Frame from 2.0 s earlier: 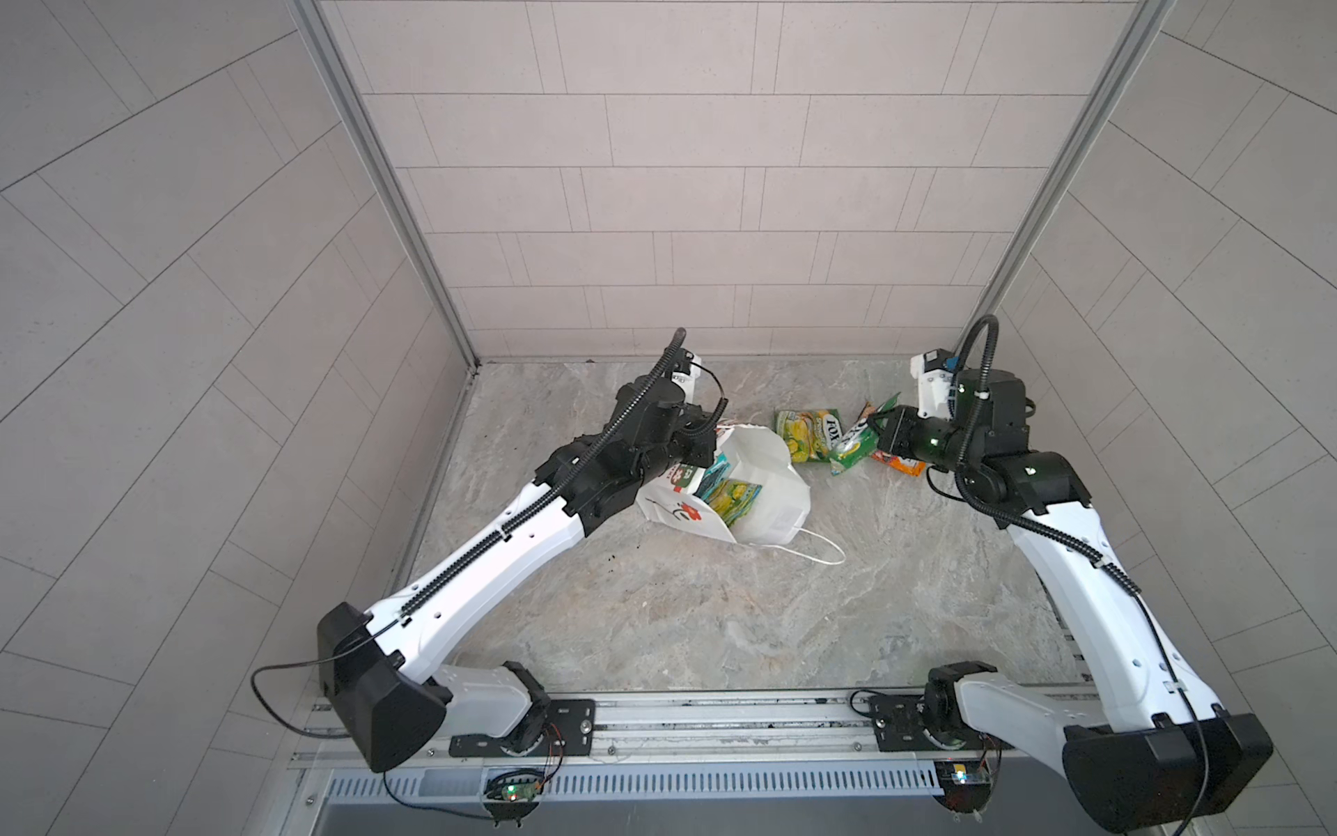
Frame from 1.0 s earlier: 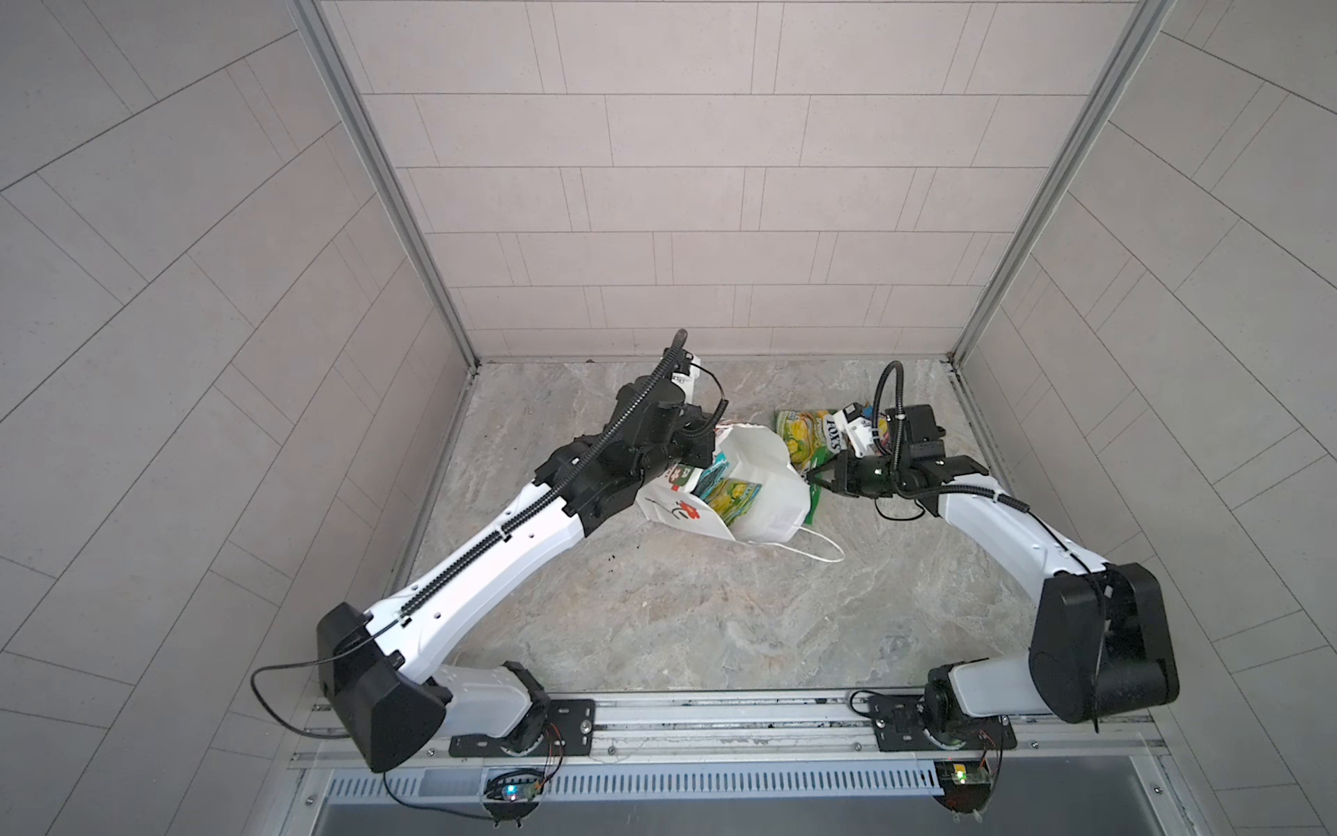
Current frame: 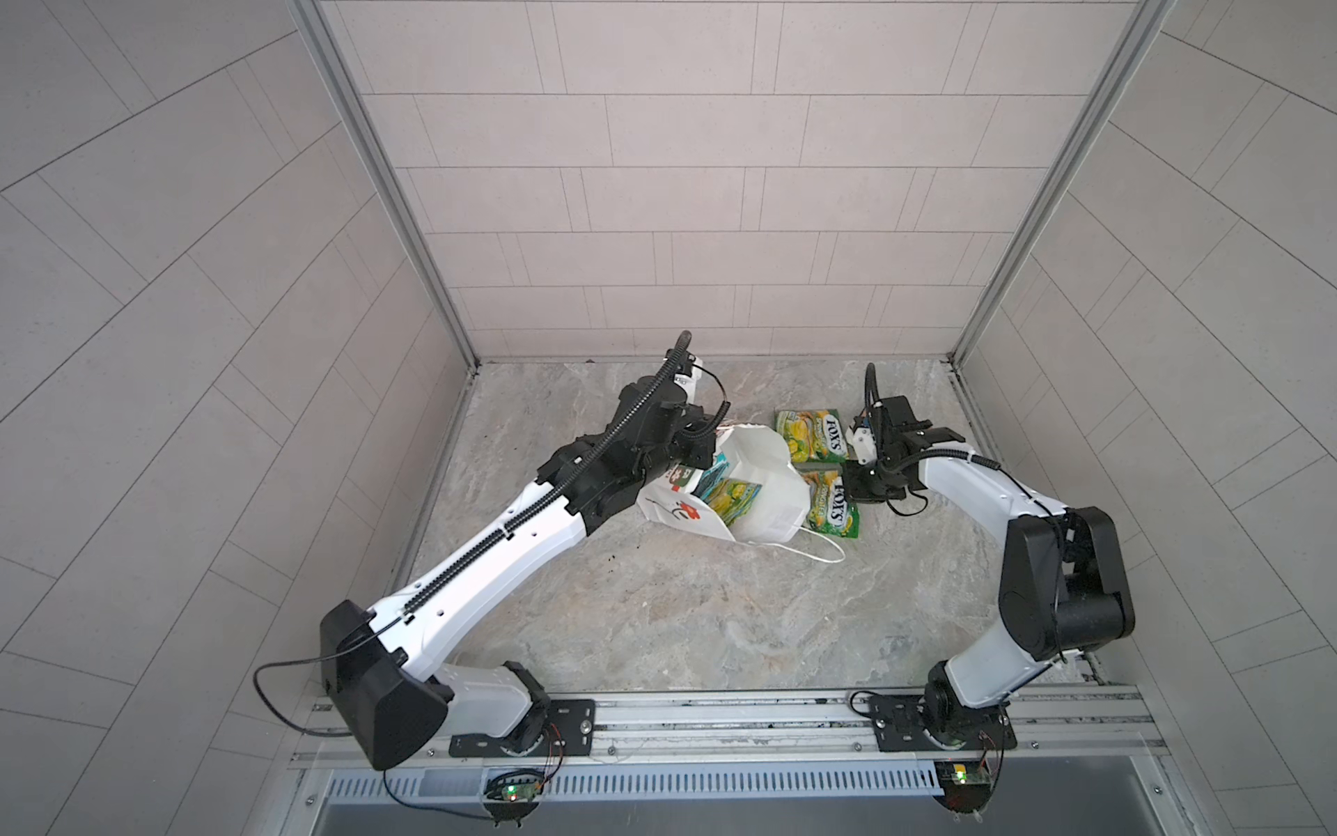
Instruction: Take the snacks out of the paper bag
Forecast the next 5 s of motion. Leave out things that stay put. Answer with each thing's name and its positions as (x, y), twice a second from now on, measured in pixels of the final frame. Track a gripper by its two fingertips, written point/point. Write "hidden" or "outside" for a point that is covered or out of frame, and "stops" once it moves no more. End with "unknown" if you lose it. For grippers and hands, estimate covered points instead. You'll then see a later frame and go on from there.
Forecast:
right gripper: (844, 485)/(846, 491) (848, 472)/(854, 491) (839, 471)/(848, 488) (803, 465)/(811, 482) (754, 510)/(760, 521) (735, 510)/(742, 524) (721, 498)/(727, 516) (712, 490)/(718, 510) (711, 487)/(716, 504) (713, 489)/(716, 498) (729, 483)/(731, 489)

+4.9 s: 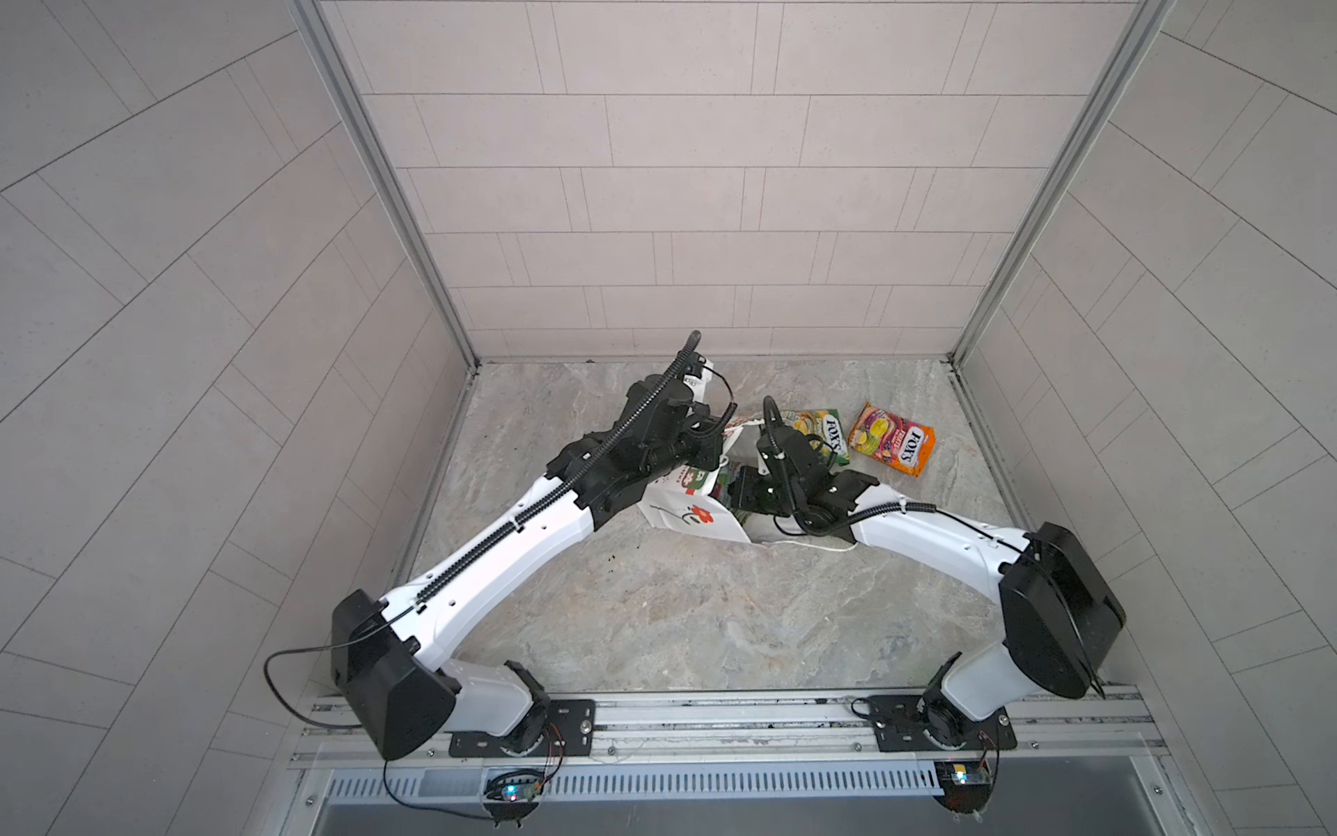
teal and red Fox's candy packet: (721, 483) (732, 480) (745, 473) (770, 457) (800, 437) (877, 420) (891, 453) (884, 491) (880, 506) (893, 511) (910, 526)
right gripper: (727, 485)/(729, 491) (744, 472)/(746, 479) (761, 461)/(763, 467) (785, 443)/(787, 449) (813, 420)/(815, 426) (884, 403)/(884, 410) (899, 440)/(899, 446) (890, 472)/(890, 479) (893, 483)/(893, 489) (905, 486)/(907, 493) (911, 479)/(915, 495)

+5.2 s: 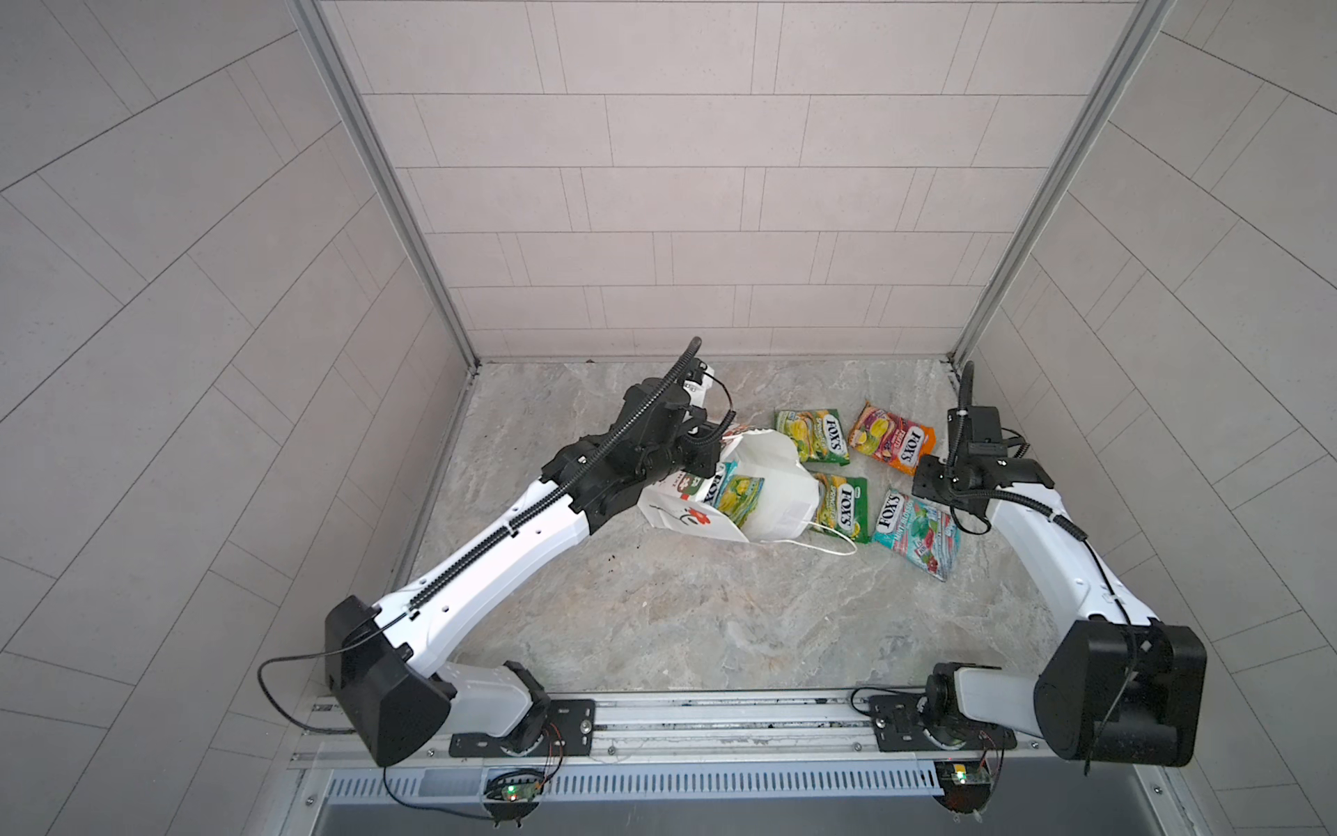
teal Fox's candy packet: (721, 485) (721, 485) hidden hidden hidden hidden hidden (727, 481) (734, 482) (749, 481) (766, 476)
right gripper: (913, 477)/(917, 495) (840, 451)/(848, 466) (773, 477)/(781, 487) (739, 518)/(746, 529) (733, 511)/(740, 524) (724, 496)/(730, 513) (720, 490)/(726, 507) (721, 490)/(725, 501) (729, 495)/(731, 501) (742, 491)/(744, 498) (759, 476)/(762, 482)

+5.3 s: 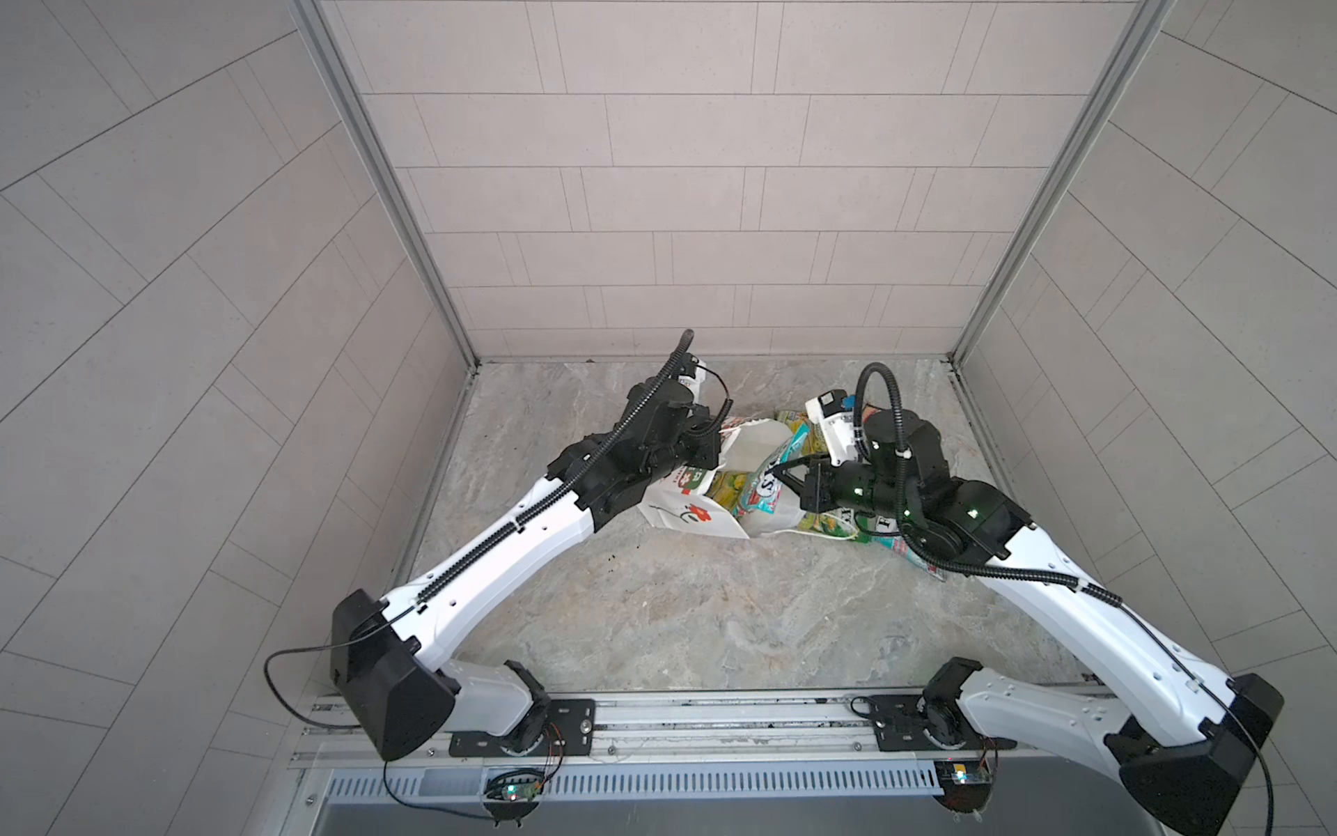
white paper bag: (721, 479) (711, 471) (707, 494) (706, 497) (706, 497) (706, 497) (706, 498) (706, 499) (706, 499) (700, 495) (694, 483)
teal Fox's candy packet: (777, 472) (825, 456) (875, 488) (854, 535) (823, 545) (825, 561) stops
yellow-green candy packet: (727, 491) (718, 486) (702, 501) stops
right gripper: (771, 466)/(773, 472) (845, 449)/(847, 456) (874, 487)/(875, 493) (852, 522)/(854, 528) (829, 540)/(831, 546) (836, 550)/(838, 556) (839, 545)/(844, 558) (827, 527)/(835, 541) (768, 521)/(774, 533) (723, 525)/(729, 535) (706, 497)/(714, 514)

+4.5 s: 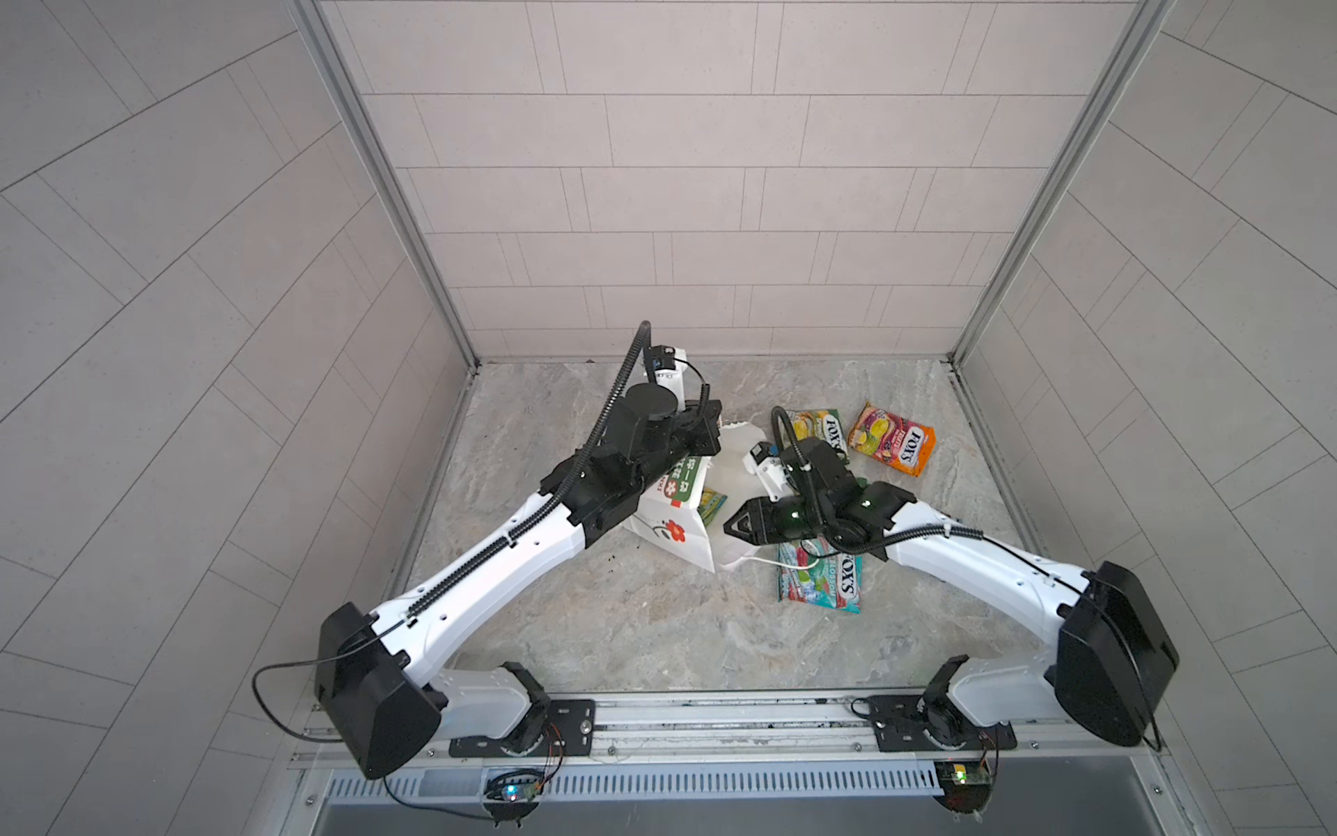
white paper bag: (700, 495) (694, 483) (689, 477) (689, 472) (687, 472) (689, 479) (691, 477) (693, 478) (688, 482) (666, 475) (666, 476)
left gripper: (716, 424)/(721, 428) (712, 420)/(716, 424) (714, 418)/(719, 422) (719, 416)/(723, 420) (721, 414)/(725, 418) (708, 416)/(712, 420) (700, 418)/(704, 422) (697, 419)/(701, 424) (695, 417)/(699, 421) (686, 398)/(690, 402) (691, 408)/(696, 413)
right gripper: (723, 525)/(729, 535) (706, 497)/(714, 514) (710, 487)/(719, 506) (714, 476)/(723, 495) (714, 472)/(721, 487) (700, 483)/(704, 493) (714, 456)/(721, 470) (721, 443)/(729, 457) (722, 464)/(730, 479) (702, 492)/(710, 511) (702, 489)/(711, 506)

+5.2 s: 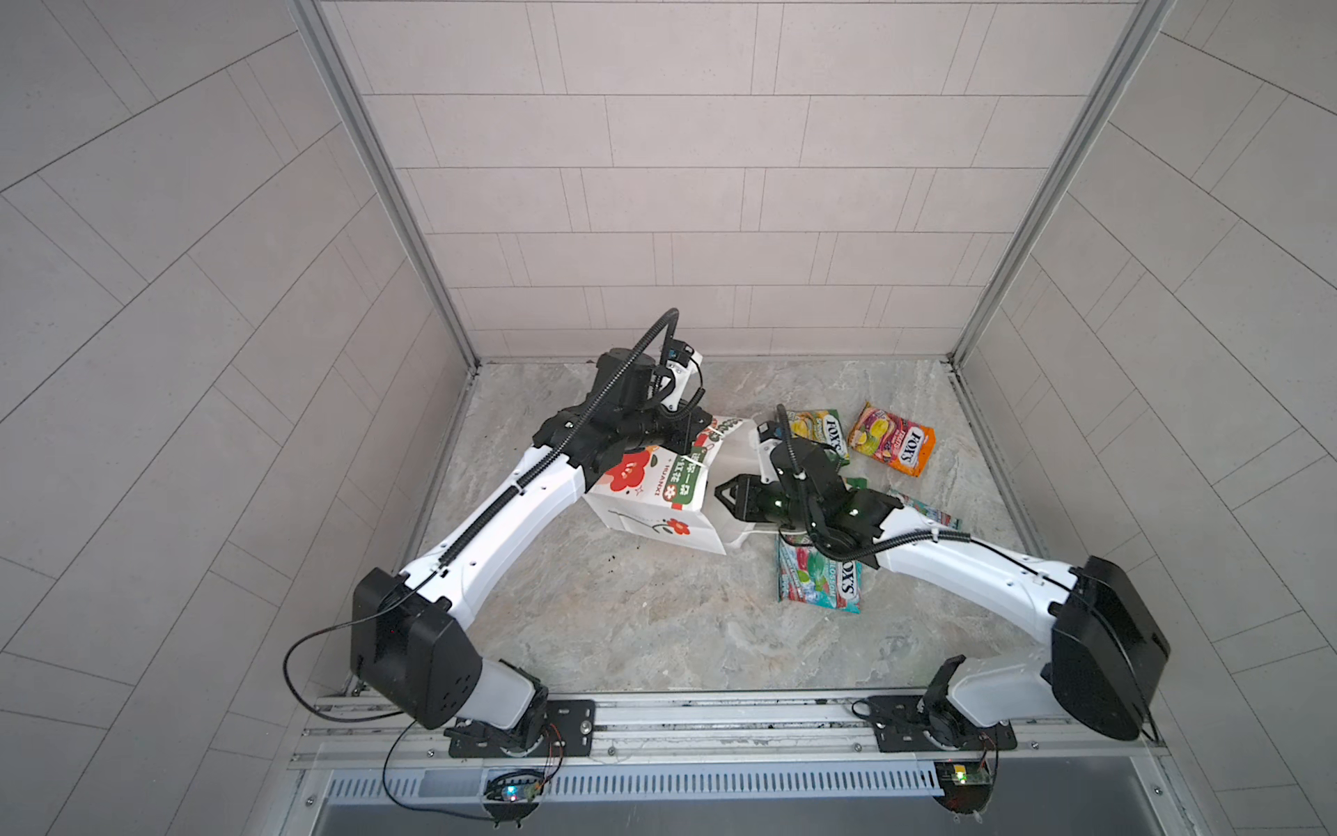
white paper bag: (675, 483) (681, 502) (676, 491) (669, 487) (667, 487) (665, 483) (669, 483) (671, 476) (664, 469) (645, 472) (631, 474)
yellow-green candy packet: hidden hidden hidden hidden hidden hidden hidden hidden (693, 472) (736, 445) (767, 426)
left gripper: (700, 424)/(704, 428) (706, 449)/(710, 454) (697, 435)/(701, 439) (701, 420)/(705, 424) (707, 418)/(712, 422) (717, 416)/(721, 420) (729, 416)/(733, 420) (705, 424)/(709, 428) (677, 428)/(682, 433) (651, 427)/(655, 431) (633, 426)/(637, 431)
right gripper: (712, 489)/(721, 504) (714, 518)/(723, 531) (701, 526)/(710, 538) (691, 527)/(699, 541) (682, 505)/(690, 523) (687, 491)/(695, 510) (687, 491)/(694, 506) (689, 489)/(691, 495) (690, 470)/(692, 476) (734, 445)/(736, 451) (765, 428)/(767, 435)

